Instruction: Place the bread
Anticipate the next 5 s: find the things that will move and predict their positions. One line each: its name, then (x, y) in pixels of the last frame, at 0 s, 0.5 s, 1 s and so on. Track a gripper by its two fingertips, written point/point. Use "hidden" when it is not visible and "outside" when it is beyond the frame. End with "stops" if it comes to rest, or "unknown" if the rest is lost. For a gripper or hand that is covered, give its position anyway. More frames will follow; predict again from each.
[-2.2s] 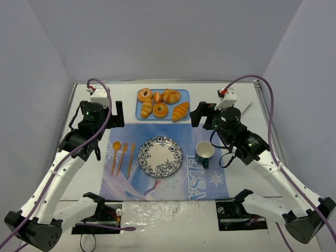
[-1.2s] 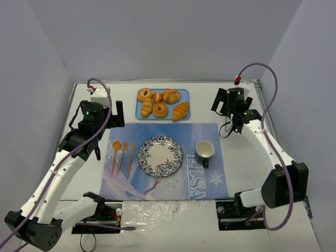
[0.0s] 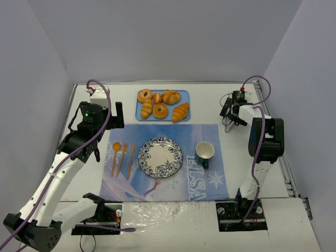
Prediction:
metal tongs: (235, 112) (235, 112) (235, 112) (235, 110) (224, 102) (205, 99) (182, 108) (169, 116) (170, 118) (171, 117) (172, 114)
right gripper: (222, 114)/(243, 124) (221, 113)/(242, 122) (223, 114)/(240, 121) (227, 113)/(238, 120) (217, 108)/(228, 110) (202, 107)/(213, 105) (180, 115)/(191, 113) (168, 123)/(179, 119) (168, 125)/(179, 122) (169, 124)/(180, 121) (170, 121)/(182, 119)

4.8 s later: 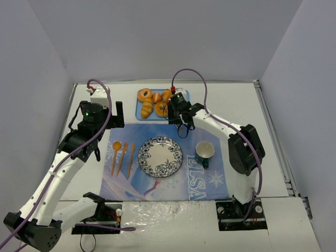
metal tongs: (173, 115) (171, 113) (173, 113) (174, 114) (174, 111) (174, 114) (173, 133) (176, 151) stops
plain bagel: (162, 109) (161, 109) (162, 109) (163, 109) (163, 106) (162, 108) (155, 127) (159, 147) (161, 150) stops
right gripper: (171, 122)/(182, 119) (169, 120)/(182, 118) (170, 120)/(183, 118) (172, 120)/(182, 117) (174, 117)/(182, 114) (175, 121)/(182, 117) (175, 141)/(181, 135) (177, 158)/(183, 151) (178, 161)/(184, 153) (177, 163)/(184, 152) (177, 161)/(185, 150)

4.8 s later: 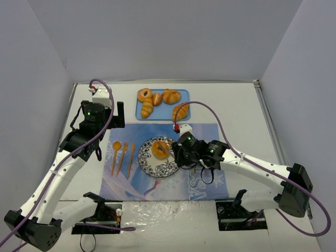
metal tongs: (177, 154) (178, 150) (185, 139) (190, 125) (188, 118) (186, 119) (186, 120) (187, 118) (186, 115) (170, 130) (160, 153)
large striped croissant: (180, 111) (180, 111) (180, 111) (180, 111) (180, 111) (180, 111) (180, 111) (180, 109) (177, 105) (157, 121) (144, 145)
right gripper: (177, 163)/(184, 152) (178, 159)/(186, 148) (183, 148)/(193, 140) (187, 133)/(200, 128) (185, 124)/(198, 121) (183, 124)/(196, 121) (183, 124)/(194, 121) (185, 123)/(194, 120) (185, 122)/(194, 117) (173, 137)/(180, 131) (163, 159)/(169, 152)

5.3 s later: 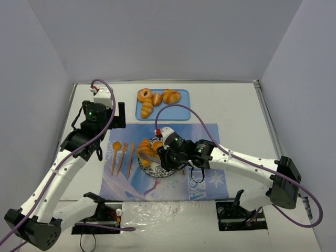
metal tongs: (160, 161) (162, 165) (162, 165) (162, 166) (163, 166) (163, 165) (168, 154) (182, 134) (207, 116) (241, 105) (237, 112)
large striped croissant: (145, 152) (146, 155) (146, 156) (148, 158) stops
right gripper: (163, 166)/(169, 160) (164, 171)/(170, 163) (164, 172)/(170, 162) (165, 174)/(171, 163) (166, 174)/(172, 162) (166, 174)/(172, 162) (169, 164)/(177, 152) (181, 145)/(191, 135) (202, 124)/(216, 122) (229, 110)/(245, 117) (227, 114)/(244, 121)

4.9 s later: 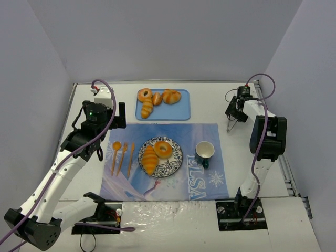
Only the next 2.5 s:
right gripper: (227, 113)/(244, 121) (225, 114)/(245, 123) (227, 108)/(247, 119) (224, 100)/(241, 108) (206, 112)/(221, 116) (198, 118)/(214, 120)

